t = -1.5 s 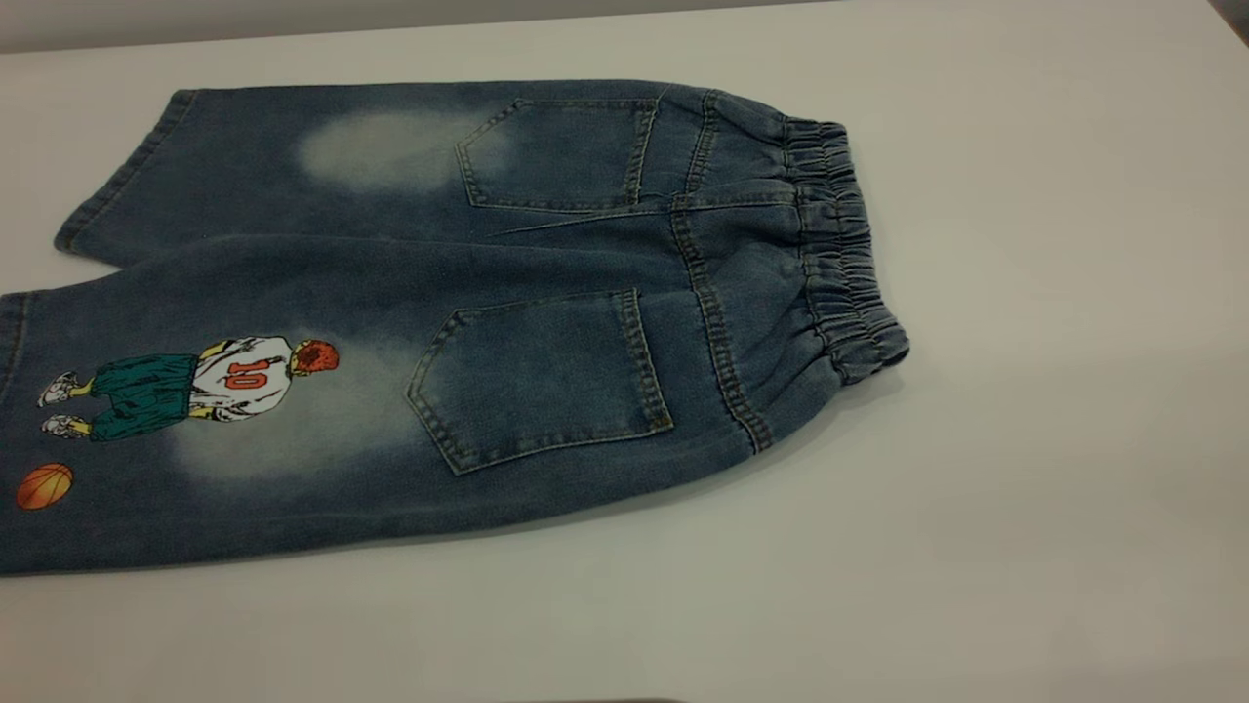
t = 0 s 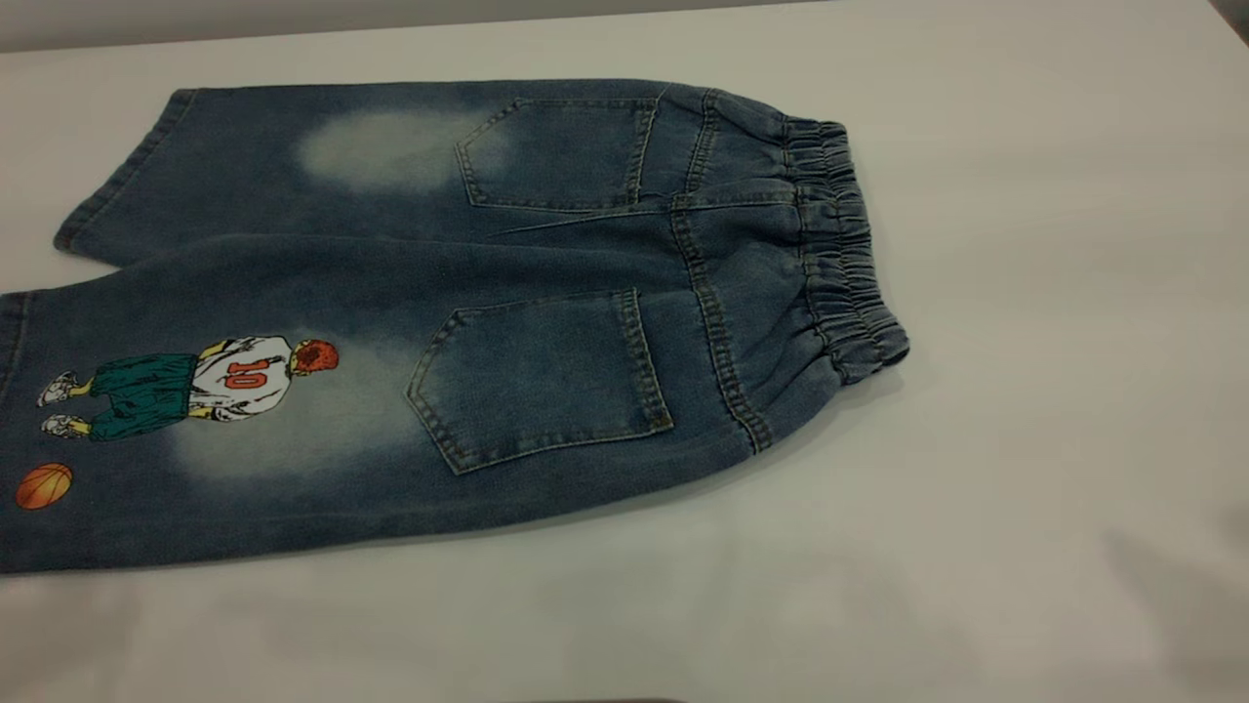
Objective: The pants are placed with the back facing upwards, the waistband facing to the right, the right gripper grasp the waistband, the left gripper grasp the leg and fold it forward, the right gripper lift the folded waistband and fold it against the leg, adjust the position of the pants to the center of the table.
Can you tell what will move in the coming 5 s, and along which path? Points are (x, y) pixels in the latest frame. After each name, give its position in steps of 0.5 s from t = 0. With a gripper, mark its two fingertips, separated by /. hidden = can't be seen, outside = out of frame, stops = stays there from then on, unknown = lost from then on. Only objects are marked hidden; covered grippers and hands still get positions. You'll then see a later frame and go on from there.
robot's left gripper: outside outside outside outside outside outside outside outside outside outside/(4, 541) outside/(5, 551)
robot's right gripper: outside (1085, 68)/(1171, 139) (938, 267)/(1010, 330) (883, 321)/(945, 382) (862, 312)/(917, 369) (840, 334)/(879, 374) (860, 342)/(864, 346) stops

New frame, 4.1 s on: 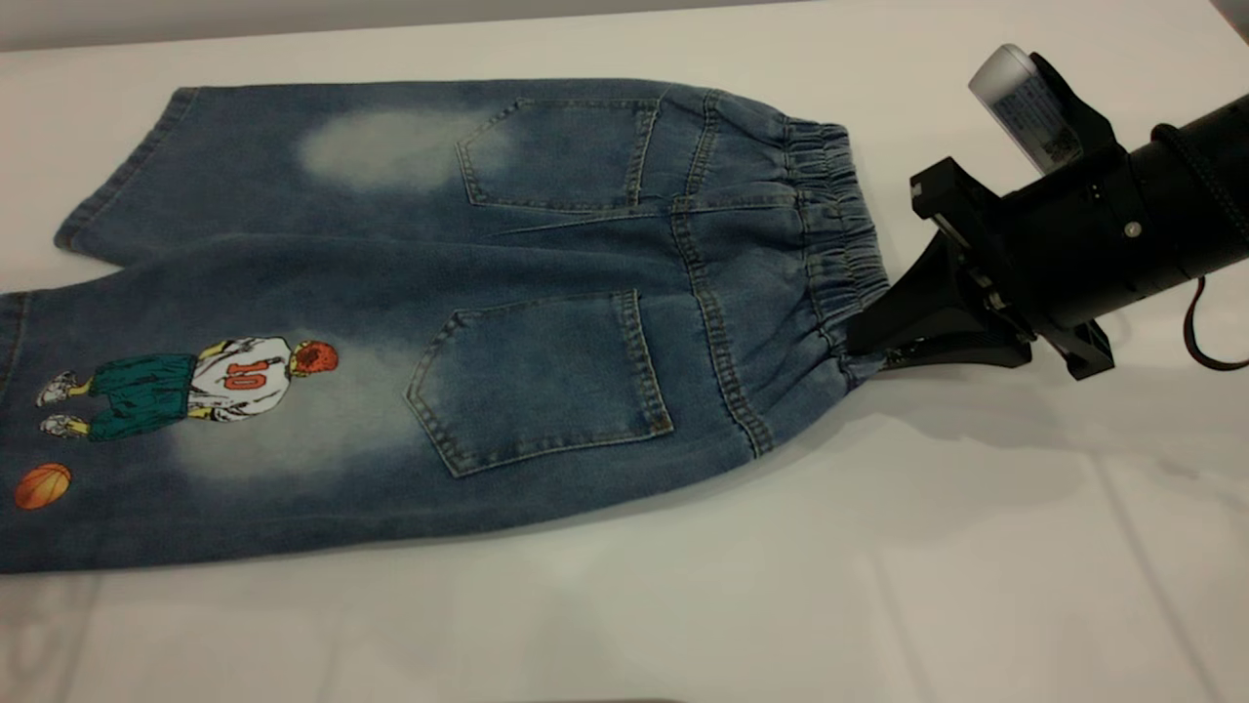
blue denim pants: (429, 312) (427, 310) (426, 307) (424, 305) (427, 263) (431, 219) (440, 186) (457, 168) (474, 150) stops
robot's left gripper: outside outside/(8, 554) outside/(4, 551) outside outside outside outside/(5, 133) (78, 66)/(84, 65) (168, 83)/(173, 83) (178, 79)/(184, 79) (168, 66)/(191, 67)
robot's right gripper: (861, 345)/(865, 348) (861, 345)/(864, 348) (860, 345)/(864, 349) (858, 345)/(862, 348) (870, 276)/(874, 280) (873, 126)/(876, 130) (854, 86)/(857, 90) (841, 25)/(844, 29) (837, 20)/(840, 25) outside/(849, 12) outside/(820, 17)

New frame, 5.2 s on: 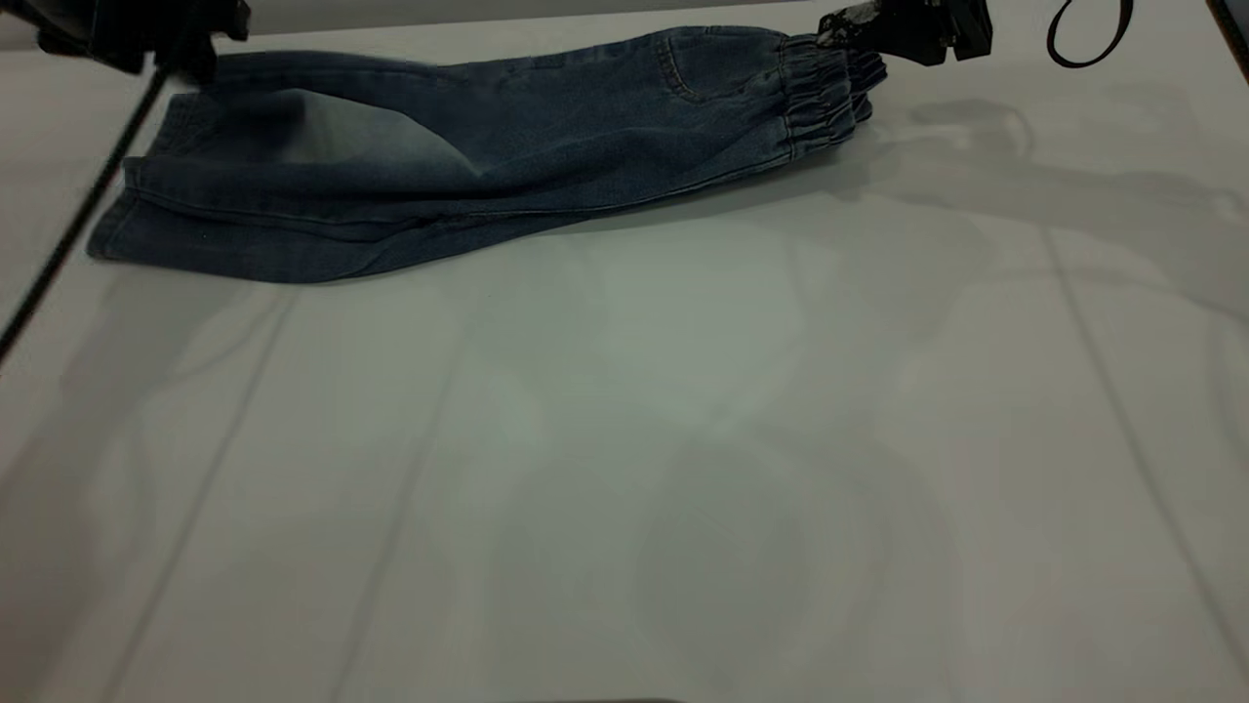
blue denim pants: (478, 148) (478, 148) (478, 148) (478, 148) (479, 147) (480, 145) (499, 141) (526, 141) (535, 141) (527, 141) (500, 148)
robot's left gripper: (148, 45)/(207, 52) (38, 9)/(134, 24) (177, 62)/(250, 89) (210, 73)/(271, 104) (278, 60)/(343, 76) (452, 121)/(512, 132) (537, 142)/(595, 155) (612, 122)/(670, 137) (366, 60)/(428, 77) (335, 170)/(394, 182) (358, 175)/(417, 185)
robot's right gripper: outside/(819, 19) (868, 8)/(902, 85) (817, 76)/(865, 134) (793, 90)/(834, 152) (774, 88)/(792, 116) (801, 89)/(806, 95) outside outside outside outside outside

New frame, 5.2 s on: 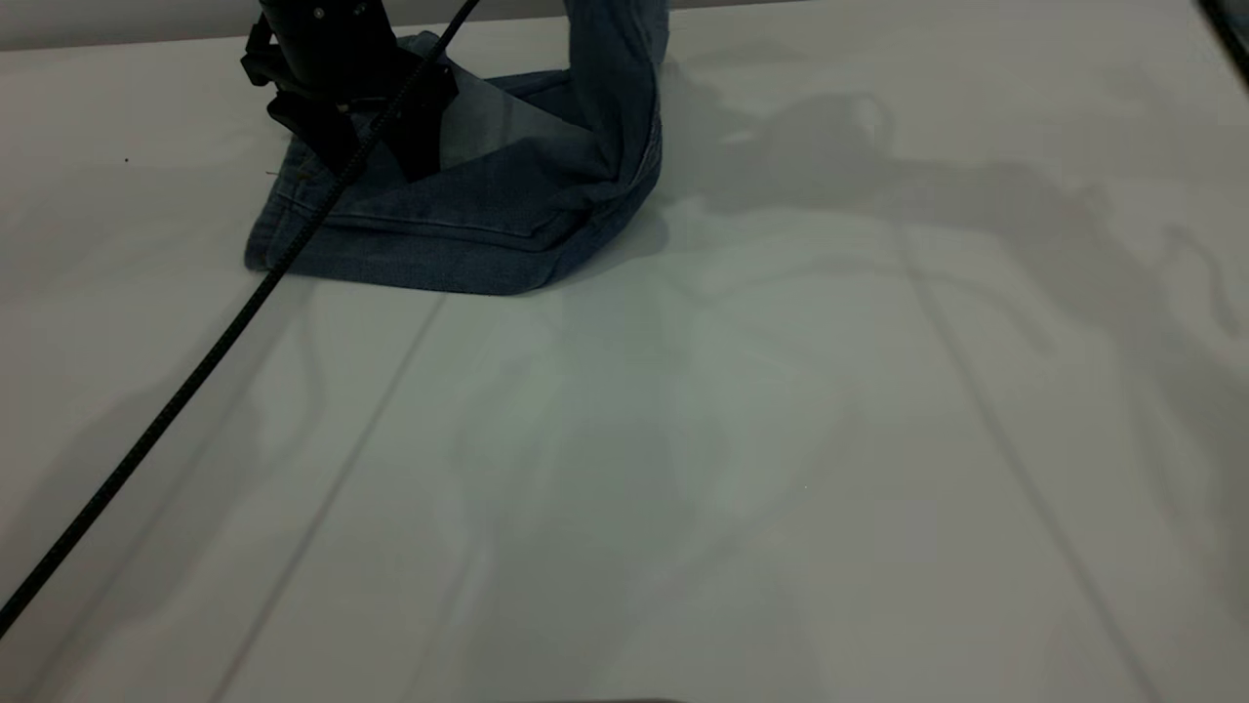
blue denim pants: (488, 152) (497, 152) (496, 156) (484, 158) (471, 159) (465, 160) (477, 162) (527, 171) (577, 179) (605, 184) (605, 184)
robot's left gripper: (359, 174)/(418, 184) outside outside outside outside (414, 42)/(438, 80) (427, 176)/(431, 217) (500, 190)/(506, 232) (579, 200)/(595, 243) (556, 3)/(592, 48) outside
robot's right gripper: outside outside outside outside/(449, 29) outside/(606, 8) outside/(763, 11) outside/(764, 3) outside outside outside outside

